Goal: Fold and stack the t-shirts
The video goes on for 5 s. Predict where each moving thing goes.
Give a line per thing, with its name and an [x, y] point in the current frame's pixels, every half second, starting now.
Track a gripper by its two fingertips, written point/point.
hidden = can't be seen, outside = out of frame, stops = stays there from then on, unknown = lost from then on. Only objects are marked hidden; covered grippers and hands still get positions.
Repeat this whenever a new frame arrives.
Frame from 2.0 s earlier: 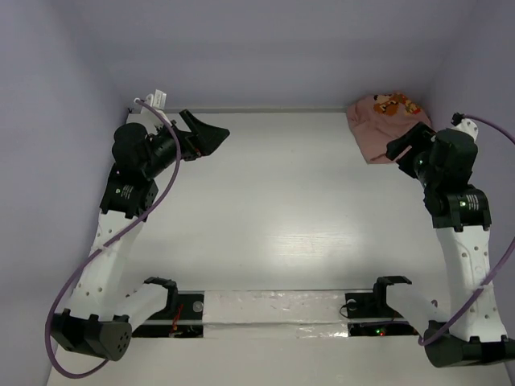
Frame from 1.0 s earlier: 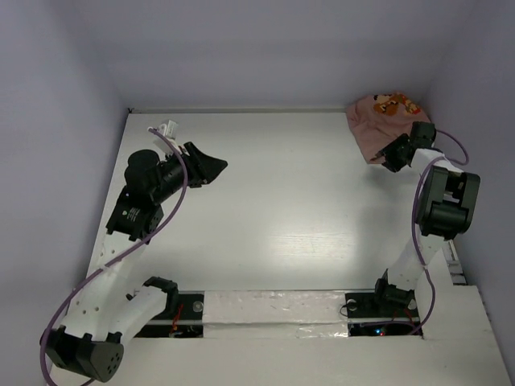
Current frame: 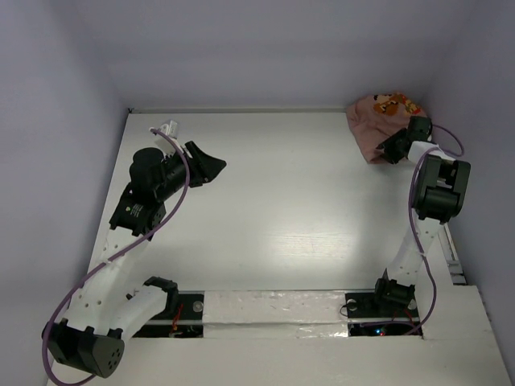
pink printed t-shirt: [388, 127] [388, 125] [386, 106] [335, 111] [293, 208] [293, 212] [298, 75] [258, 140] [234, 205] [238, 197] [243, 160]
robot's left gripper: [216, 164]/[225, 162] [216, 163]/[225, 161] [212, 155]/[221, 153] [201, 148]/[213, 143] [223, 197]/[243, 192] [240, 224]/[242, 224] [219, 80]/[221, 79] [192, 120]/[204, 117] [181, 192]/[204, 184] [204, 175]/[206, 174] [208, 145]/[225, 139]
robot's right gripper: [378, 148]/[383, 155] [381, 153]/[381, 153] [373, 83]/[373, 83] outside [354, 124]/[354, 124] [361, 127]/[361, 127] [381, 59]/[381, 59] [354, 177]/[356, 178] [353, 201]/[355, 202] [343, 189]/[354, 197] [333, 193]/[341, 200]

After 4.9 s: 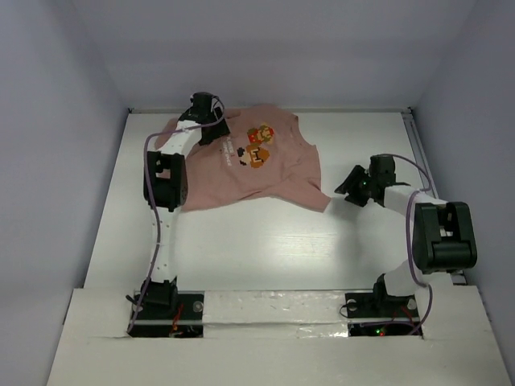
pink printed t-shirt: [243, 160] [243, 160] [241, 160] [242, 162] [242, 162] [242, 162] [242, 162] [242, 161] [252, 155] [266, 149] [278, 103]
robot's left gripper: [211, 140]/[226, 134] [166, 175]/[181, 164] [157, 227]/[167, 211] [159, 220]/[164, 208] [159, 212]/[159, 210] [153, 200]/[154, 198] [153, 199]/[154, 197] [156, 197]/[157, 194] [113, 73]/[115, 71] [98, 49]/[100, 47] [161, 79]/[162, 77]
robot's right gripper: [335, 191]/[344, 198] [329, 199]/[330, 200] [319, 186]/[320, 186] [323, 218]/[330, 219] [319, 215]/[332, 219] [312, 230]/[322, 237] [309, 229]/[313, 232] [314, 226]/[314, 226] [409, 76]/[409, 76] [450, 24]/[450, 24] [394, 34]/[394, 34]

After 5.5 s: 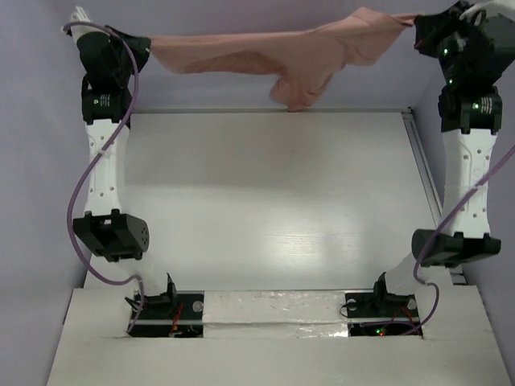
pink printed t-shirt: [290, 56] [264, 151] [264, 171] [264, 155] [262, 150] [262, 150] [262, 150] [262, 150] [262, 150] [272, 172] [279, 189]
robot's left gripper: [146, 42]/[147, 40] [168, 173]/[170, 171] [174, 205]/[176, 203] [169, 183]/[171, 181] [173, 171]/[175, 169] [160, 171]/[169, 159] [172, 190]/[179, 178] [174, 185]/[175, 183] [172, 185]/[174, 183] [174, 202]/[175, 200] [163, 227]/[180, 203]
robot's right gripper: [423, 15]/[423, 15] [355, 196]/[355, 196] [352, 222]/[352, 222] [360, 168]/[360, 168] [344, 132]/[344, 132] [345, 149]/[345, 149] [342, 185]/[351, 192] [346, 174]/[350, 177] [350, 174]/[350, 174] [368, 206]/[368, 206] [375, 215]/[386, 231]

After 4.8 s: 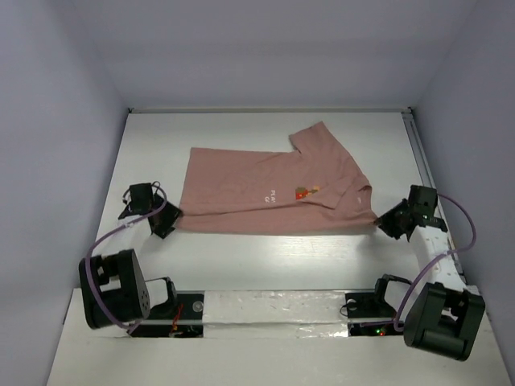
robot's left gripper: [172, 227]/[181, 215] [168, 209]/[184, 191] [182, 215]/[192, 203] [185, 212]/[190, 206] [186, 204]/[188, 202] [187, 203]/[190, 199] [180, 202]/[188, 189] [214, 193]/[224, 184] [220, 218]/[223, 215] [214, 233]/[218, 230] [186, 144]/[189, 142]
robot's right gripper: [378, 221]/[380, 225] [362, 205]/[362, 205] [336, 203]/[341, 207] [331, 205]/[336, 209] [331, 204]/[331, 204] [322, 179]/[322, 179] [315, 171]/[318, 172] [314, 179]/[314, 179] [312, 223]/[312, 223] [319, 236]/[319, 236] [309, 187]/[309, 187]

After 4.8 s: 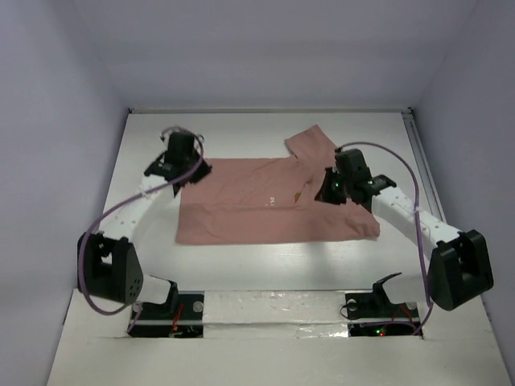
pink printed t-shirt: [278, 196] [278, 196] [278, 196] [278, 196] [278, 196] [278, 196] [278, 197] [278, 198] [277, 205] [278, 210] [278, 210]
robot's left gripper: [208, 172]/[209, 170] [185, 167]/[191, 164] [180, 163]/[189, 158] [185, 159]/[190, 156] [189, 158]/[190, 157] [190, 158]/[191, 157] [190, 158]/[192, 157] [188, 161]/[190, 160] [181, 161]/[182, 160] [181, 190]/[184, 188] [177, 178]/[181, 176]
robot's right gripper: [315, 199]/[315, 199] [307, 191]/[307, 191] [306, 198]/[306, 198] [305, 196]/[305, 196] [321, 133]/[328, 135] [314, 124]/[324, 128] [316, 128]/[316, 128] [327, 138]/[327, 138] [346, 169]/[346, 169] [348, 222]/[352, 224] [338, 201]/[340, 202]

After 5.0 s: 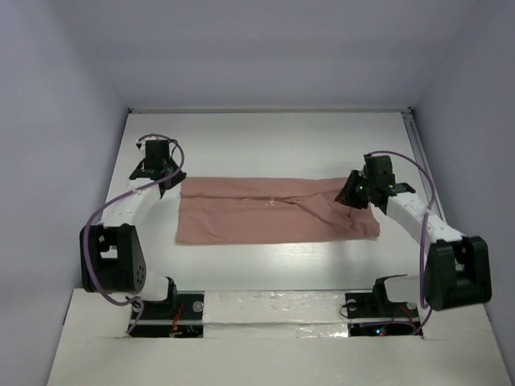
robot's left gripper: [178, 179]/[182, 176] [203, 190]/[207, 188] [211, 193]/[214, 191] [212, 195]/[215, 193] [217, 196]/[220, 194] [238, 192]/[241, 191] [231, 188]/[234, 187] [209, 183]/[211, 181] [205, 187]/[208, 185] [204, 185]/[207, 183] [232, 160]/[234, 160]
robot's right gripper: [335, 199]/[339, 201] [313, 196]/[323, 199] [318, 194]/[326, 196] [316, 198]/[316, 198] [298, 224]/[305, 224] [313, 212]/[313, 212] [345, 188]/[348, 190] [360, 181]/[362, 183] [367, 181]/[367, 181] [360, 174]/[361, 175] [332, 206]/[332, 206]

